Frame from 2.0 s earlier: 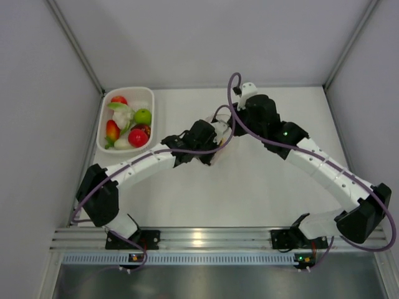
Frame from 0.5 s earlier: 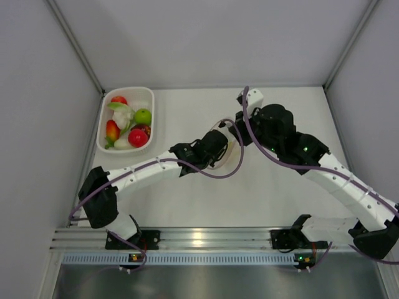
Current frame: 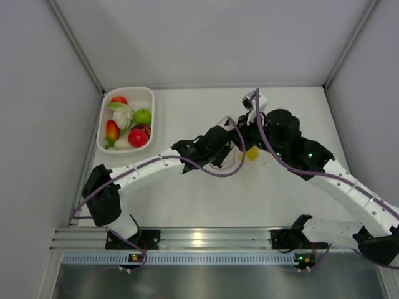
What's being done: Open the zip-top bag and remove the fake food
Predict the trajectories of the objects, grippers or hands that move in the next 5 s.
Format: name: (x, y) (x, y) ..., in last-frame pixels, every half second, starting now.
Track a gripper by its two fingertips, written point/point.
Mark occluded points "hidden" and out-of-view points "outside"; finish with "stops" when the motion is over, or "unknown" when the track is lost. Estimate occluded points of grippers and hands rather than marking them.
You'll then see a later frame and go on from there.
clear zip-top bag: (238, 146) (229, 151) (229, 158) (228, 162) (228, 155) (231, 151) (230, 148) (228, 144) stops
yellow fake fruit: (249, 153) (229, 160) (221, 164) (216, 166) hidden (232, 153) hidden (231, 159) (231, 159) (230, 159) (229, 155)
robot's left gripper: (222, 155)/(222, 155) (200, 166)/(200, 166) (205, 166)/(210, 169) (214, 163)/(221, 167) (211, 160)/(223, 165) (220, 160)/(220, 161) (226, 159)/(226, 159) (226, 155)/(226, 155) (227, 156)/(227, 156) (228, 156)/(228, 156) (226, 154)/(226, 154)
robot's right gripper: (226, 134)/(226, 134) (215, 142)/(215, 142) (227, 147)/(227, 147) (236, 161)/(237, 161) (234, 167)/(234, 167) (232, 172)/(232, 172) (242, 165)/(247, 163) (237, 140)/(248, 135) (236, 128)/(243, 126) (241, 126)/(242, 126) (238, 149)/(239, 149)

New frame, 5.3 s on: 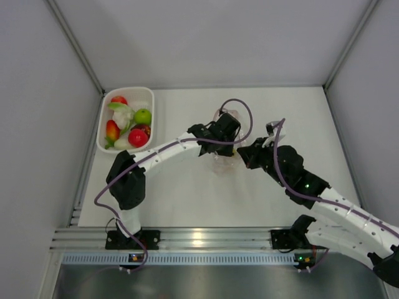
clear zip-top bag: (228, 142) (232, 144) (235, 147) (235, 148) (233, 151) (234, 150) (234, 149) (233, 153) (228, 158) (224, 162) (228, 156)
yellow fake fruit: (229, 152) (233, 153) hidden hidden hidden hidden hidden (233, 160) hidden hidden hidden
robot's left gripper: (227, 152)/(231, 153) (231, 154)/(240, 155) (232, 158)/(246, 161) (230, 157)/(245, 162) (228, 162)/(243, 167) (229, 162)/(242, 166) (229, 157)/(243, 161) (228, 157)/(242, 162) (221, 149)/(236, 154) (220, 146)/(234, 149) (222, 138)/(237, 140)
robot's right gripper: (238, 148)/(239, 148) (241, 153)/(242, 153) (244, 158)/(245, 158) (246, 159)/(246, 159) (247, 160)/(247, 160) (250, 160)/(250, 160) (258, 142)/(259, 142) (251, 128)/(251, 128) (245, 133)/(246, 133) (243, 146)/(244, 146) (244, 141)/(244, 141)

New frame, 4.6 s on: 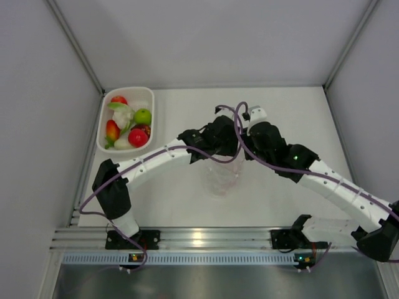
clear zip-top bag: (224, 161) (229, 155) (233, 150) (236, 150) (240, 148) (256, 137) (275, 130) (274, 133) (271, 135) stops
yellow fake fruit: hidden hidden (198, 110) hidden (129, 99) (135, 102) (140, 105) stops
robot's left gripper: (221, 146)/(236, 149) (220, 136)/(235, 138) (168, 111)/(184, 107) (130, 105)/(142, 98) (123, 102)/(136, 93) (121, 99)/(137, 87) (118, 114)/(136, 101) (108, 140)/(131, 130) (114, 156)/(136, 147) (116, 158)/(140, 153) (120, 162)/(143, 157)
robot's right gripper: (244, 145)/(244, 145) (244, 140)/(245, 139) (256, 133)/(256, 133) (256, 136)/(256, 136) (254, 139)/(254, 139) (265, 132)/(265, 132) (291, 110)/(291, 110) (247, 113)/(256, 110) (253, 100)/(281, 97) (281, 130)/(310, 129) (284, 143)/(313, 142)

